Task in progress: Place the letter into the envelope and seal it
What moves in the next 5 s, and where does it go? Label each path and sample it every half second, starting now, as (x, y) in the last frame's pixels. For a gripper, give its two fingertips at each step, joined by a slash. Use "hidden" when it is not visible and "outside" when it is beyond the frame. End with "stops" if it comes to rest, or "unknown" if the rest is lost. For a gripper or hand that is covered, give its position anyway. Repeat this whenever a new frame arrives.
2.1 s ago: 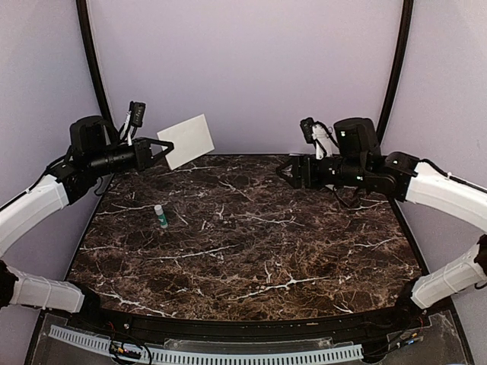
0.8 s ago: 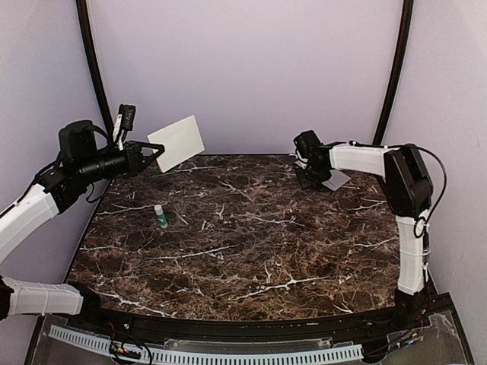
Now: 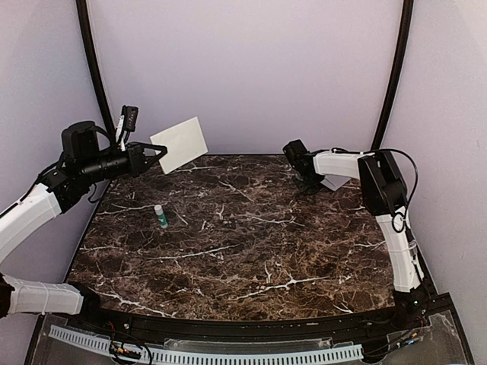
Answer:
cream paper letter: (179, 145) (180, 146) (180, 146) (181, 147) (182, 148) (182, 149) (183, 150) (202, 166) (234, 191) (257, 207) (259, 254)
grey envelope: (331, 179) (331, 179) (331, 179) (321, 198) (310, 217) (290, 227) (268, 235) (262, 237) stops
robot's left gripper: (165, 150)/(166, 150) (166, 150)/(166, 150) (166, 150)/(166, 150) (167, 151)/(167, 151) (167, 152)/(168, 152) (168, 152)/(168, 152) (170, 154)/(170, 154) (174, 157)/(174, 157) (212, 189)/(212, 189) (236, 202)/(236, 202) (240, 248)/(240, 248)
robot's right gripper: (309, 183)/(318, 177) (311, 180)/(317, 175) (314, 177)/(314, 177) (315, 155)/(315, 155) (314, 199)/(314, 199) (282, 231)/(282, 231) (243, 232)/(248, 233) (243, 203)/(260, 206) (271, 181)/(284, 175) (272, 194)/(279, 181) (268, 221)/(273, 210)

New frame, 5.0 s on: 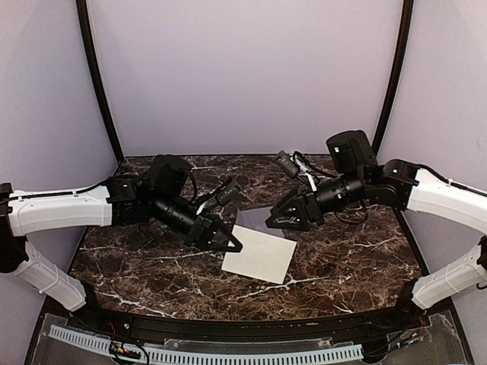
cream paper letter: (259, 255) (261, 256) (263, 232) (263, 182) (258, 166) (258, 165) (263, 171) (265, 213) (255, 230) (244, 233) (239, 233)
robot's left gripper: (240, 249)/(240, 249) (241, 250)/(241, 251) (245, 234)/(247, 240) (223, 186)/(233, 192) (238, 175)/(239, 179) (246, 170)/(245, 173) (246, 171)/(246, 171) (254, 209)/(254, 209) (241, 226)/(242, 226) (234, 232)/(234, 232) (230, 231)/(230, 231)
robot's right gripper: (267, 224)/(272, 214) (265, 242)/(265, 239) (267, 237)/(267, 237) (276, 177)/(276, 177) (272, 159)/(272, 159) (273, 158)/(273, 158) (277, 161)/(278, 160) (293, 171)/(311, 173) (297, 204)/(319, 208) (290, 218)/(311, 221) (285, 226)/(303, 228)

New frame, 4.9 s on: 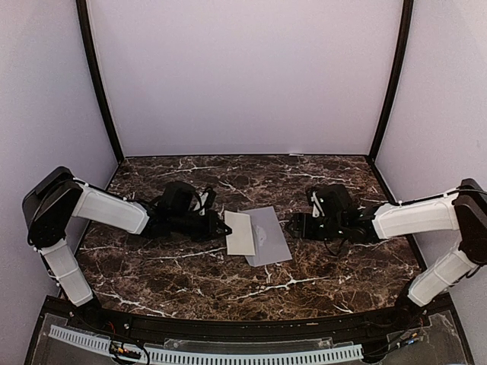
cream paper letter: (240, 233) (238, 232) (238, 233) (237, 238) (237, 242) (238, 243) (238, 243) (239, 242) (239, 242) stops
robot's left gripper: (230, 232)/(231, 231) (230, 229)/(230, 229) (227, 231)/(228, 231) (226, 237)/(226, 236) (225, 241)/(225, 241) (226, 242)/(226, 242) (226, 242)/(227, 242) (227, 242)/(227, 242) (228, 241)/(228, 241) stops
robot's right gripper: (286, 226)/(306, 228) (278, 226)/(295, 228) (273, 232)/(288, 233) (274, 237)/(286, 237) (272, 236)/(283, 237) (271, 238)/(282, 238) (271, 239)/(281, 239) (270, 239)/(281, 239) stops

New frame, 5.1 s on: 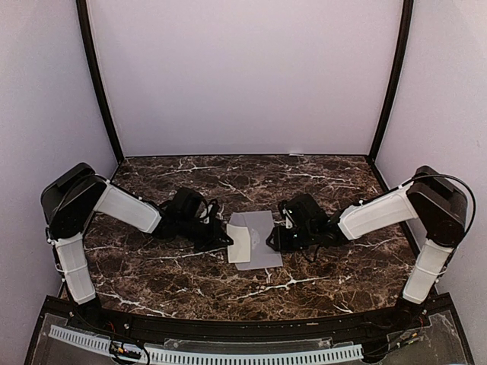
cream paper letter: (243, 243) (246, 243) (254, 243) (246, 242) (240, 243) stops
grey envelope: (253, 240) (253, 240) (253, 240) (247, 239) (242, 240) stops
robot's left gripper: (232, 243)/(232, 243) (237, 242)/(237, 242) (245, 243)/(245, 243) (236, 239)/(244, 237) (222, 238)/(236, 236) (225, 228)/(237, 228) (226, 232)/(235, 231) (226, 234)/(235, 233) (227, 235)/(234, 235) (231, 237)/(236, 237) (235, 239)/(240, 239)
robot's right gripper: (267, 242)/(278, 242) (267, 242)/(277, 242) (265, 242)/(276, 242) (269, 239)/(282, 239) (269, 233)/(283, 233) (264, 234)/(278, 235) (261, 239)/(273, 241) (260, 242)/(271, 243) (257, 241)/(268, 242) stops

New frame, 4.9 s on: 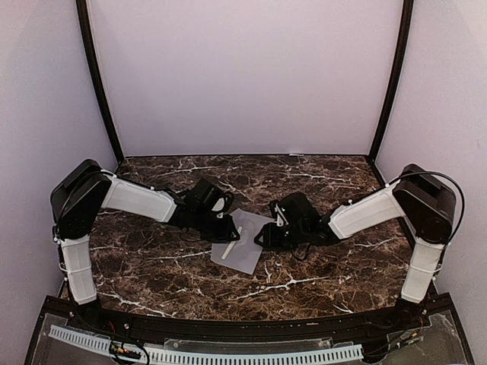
robot's left gripper: (234, 238)/(239, 238) (234, 239)/(241, 239) (226, 239)/(237, 239) (226, 243)/(233, 243) (228, 246)/(234, 245) (231, 248)/(236, 247) (232, 248)/(237, 247) (218, 225)/(234, 225) (160, 189)/(182, 189) (153, 205)/(167, 206) (155, 208)/(164, 209)
robot's right gripper: (255, 240)/(265, 242) (256, 240)/(267, 241) (259, 237)/(271, 239) (258, 242)/(268, 244) (257, 246)/(266, 248) (255, 246)/(263, 247) (255, 245)/(263, 247) (259, 232)/(274, 234) (274, 213)/(296, 216) (278, 217)/(299, 220) (277, 219)/(298, 222)

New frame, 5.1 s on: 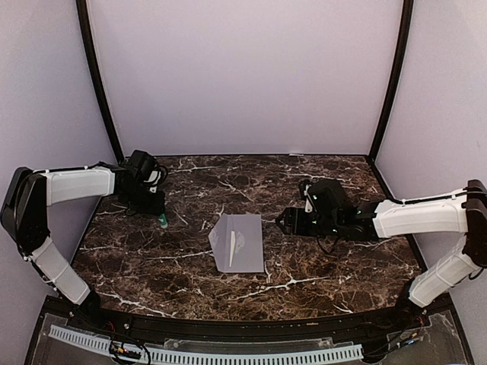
green and white glue stick: (161, 216) (170, 213) (199, 221) (230, 234) (237, 239) (240, 229) (251, 182) (252, 174) (251, 175) (251, 187) (240, 207)
robot's left gripper: (155, 209)/(163, 210) (158, 210)/(164, 210) (206, 212)/(209, 213) (225, 219)/(227, 220) (232, 225)/(234, 225) (229, 207)/(236, 212) (230, 195)/(234, 202) (253, 194)/(257, 198) (257, 190)/(258, 192) (253, 203)/(256, 205) (236, 217)/(239, 223)
robot's right gripper: (277, 220)/(298, 222) (278, 220)/(298, 221) (256, 218)/(265, 212) (235, 235)/(239, 227) (228, 237)/(229, 233) (231, 226)/(233, 224) (246, 175)/(249, 174) (246, 170)/(249, 170) (245, 171)/(248, 170) (252, 171)/(263, 167) (262, 187)/(277, 185)

